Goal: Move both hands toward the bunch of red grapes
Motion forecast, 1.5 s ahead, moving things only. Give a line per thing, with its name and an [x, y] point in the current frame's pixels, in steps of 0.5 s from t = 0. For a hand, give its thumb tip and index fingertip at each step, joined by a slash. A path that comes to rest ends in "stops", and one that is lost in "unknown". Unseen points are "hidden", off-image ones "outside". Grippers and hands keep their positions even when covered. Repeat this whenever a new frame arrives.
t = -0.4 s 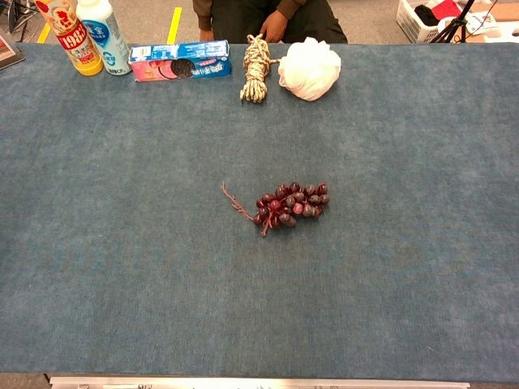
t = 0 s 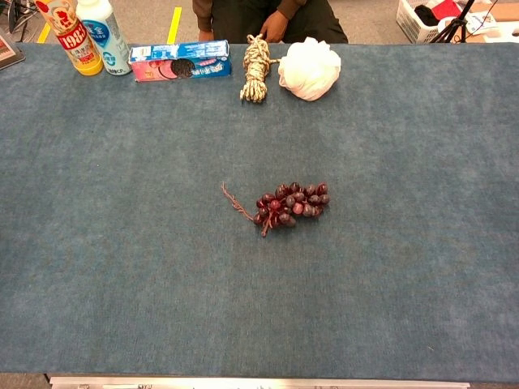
left robot hand: outside [4, 155]/[38, 87] [31, 153]/[72, 80] [48, 161]/[90, 87]
right robot hand: outside [467, 127]/[424, 58] [432, 150]/[369, 93] [416, 163]/[344, 110]

